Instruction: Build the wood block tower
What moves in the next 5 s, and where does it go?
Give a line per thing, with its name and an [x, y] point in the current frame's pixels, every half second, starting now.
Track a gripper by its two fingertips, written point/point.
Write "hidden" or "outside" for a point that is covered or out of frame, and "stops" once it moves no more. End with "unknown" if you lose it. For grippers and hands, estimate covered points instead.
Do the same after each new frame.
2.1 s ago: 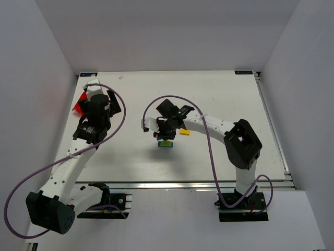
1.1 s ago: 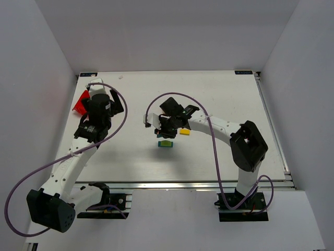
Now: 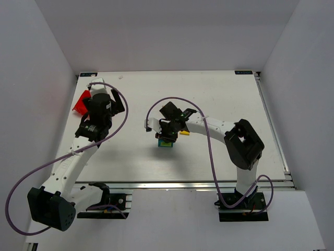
robot's left gripper: [99, 106]/[117, 101] [100, 106]/[118, 101] [100, 107]/[118, 102] [100, 107]/[118, 102] [100, 107]/[118, 102] [100, 107]/[118, 102] [101, 107]/[119, 102] [102, 107]/[120, 103] [108, 106]/[125, 102] [111, 108]/[128, 104] [113, 109]/[130, 105]
robot's right gripper: [165, 142]/[165, 138] [165, 143]/[165, 139] [165, 143]/[165, 138] [165, 143]/[165, 138] [165, 143]/[165, 139] [165, 144]/[165, 138] [163, 146]/[163, 132] [159, 134]/[162, 119] [174, 97]/[189, 94] [182, 104]/[197, 105] [187, 110]/[203, 109]

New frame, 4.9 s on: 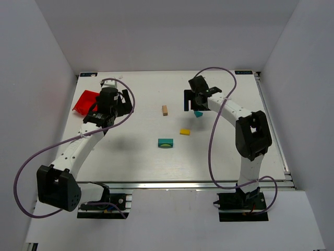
plain wooden rectangular block: [165, 110] [165, 110] [165, 110] [166, 111] [167, 114] [164, 114] [162, 113] [161, 112] [159, 107] [164, 105] [168, 120]
robot's left gripper: [113, 109]/[130, 105] [113, 109]/[130, 106] [114, 110]/[131, 107] [113, 110]/[130, 107] [121, 108]/[137, 105] [147, 105]/[158, 106] [153, 110]/[161, 110] [157, 110]/[160, 110] [154, 97]/[158, 99] [165, 102]/[166, 107] [171, 125]/[170, 130]
robot's right gripper: [188, 110]/[203, 109] [179, 109]/[194, 107] [165, 108]/[177, 105] [165, 111]/[168, 110] [166, 117]/[170, 115] [162, 116]/[165, 113] [160, 114]/[162, 110] [159, 115]/[161, 111] [167, 116]/[178, 105] [201, 112]/[218, 110] [200, 121]/[217, 117]

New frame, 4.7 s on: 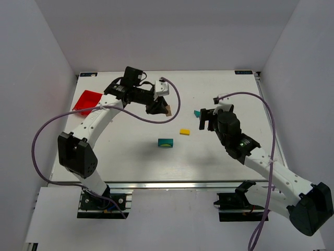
plain wooden rectangular block: [168, 110] [168, 126] [167, 134] [166, 137] stops
robot's left gripper: [168, 107]/[169, 112] [169, 132]/[169, 136] [169, 131]/[169, 135] [168, 134]/[168, 139] stops
robot's right gripper: [201, 116]/[218, 113] [200, 120]/[217, 116] [199, 121]/[215, 117] [197, 122]/[214, 117] stops

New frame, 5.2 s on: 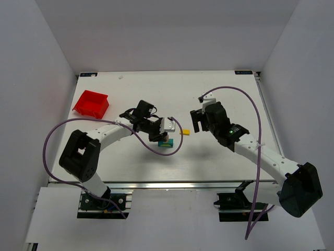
yellow block: [185, 132] [185, 132] [185, 132] [185, 132] [185, 132] [185, 132] [185, 132] [185, 132] [185, 132] [184, 131] [178, 111]
robot's left gripper: [167, 136]/[167, 141] [167, 136]/[166, 141] [167, 135]/[166, 142] [166, 135]/[166, 143] [166, 132]/[166, 140] [166, 131]/[166, 142] [165, 126]/[166, 142] [166, 95]/[174, 112] [131, 105]/[148, 102] [122, 117]/[137, 110] [121, 121]/[136, 115]
robot's right gripper: [195, 122]/[211, 116] [194, 122]/[210, 116] [194, 122]/[210, 116] [194, 122]/[210, 116] [194, 122]/[210, 116] [193, 122]/[209, 116] [191, 123]/[206, 116] [182, 134]/[191, 121] [180, 132]/[185, 123] [184, 134]/[186, 131] [177, 113]/[179, 109]

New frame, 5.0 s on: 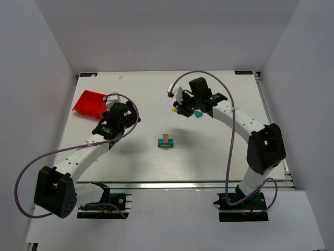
yellow block: [177, 110] [165, 121] [164, 131] [164, 133] stops
robot's right gripper: [177, 113]/[179, 109] [164, 119]/[164, 114] [165, 134]/[165, 130] [165, 135]/[165, 131] [166, 136]/[166, 132] [166, 137]/[166, 132] [166, 139]/[166, 133] [166, 140]/[167, 132] [166, 140]/[166, 133] stops

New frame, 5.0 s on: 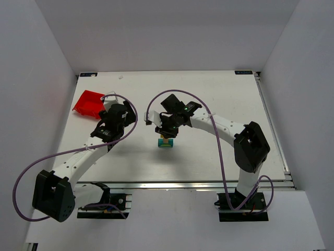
teal triangular block: hidden hidden hidden [198, 113] [198, 113] [197, 113] [192, 111] [176, 111] [169, 113] [169, 112] [171, 110]
robot's left gripper: [116, 119]/[132, 113] [116, 119]/[132, 113] [116, 119]/[132, 113] [116, 116]/[132, 110] [116, 115]/[133, 109] [118, 115]/[134, 110] [126, 116]/[142, 112] [154, 109]/[165, 107] [161, 112]/[171, 109] [166, 111]/[170, 110] [167, 103]/[170, 103]
robot's right gripper: [165, 137]/[165, 133] [164, 138]/[165, 132] [163, 140]/[164, 124] [184, 95]/[200, 91] [193, 114]/[206, 109] [195, 117]/[202, 111] [192, 115]/[196, 111] [175, 111]/[177, 107] [168, 116]/[170, 111] [167, 116]/[169, 110] [171, 114]/[181, 104]

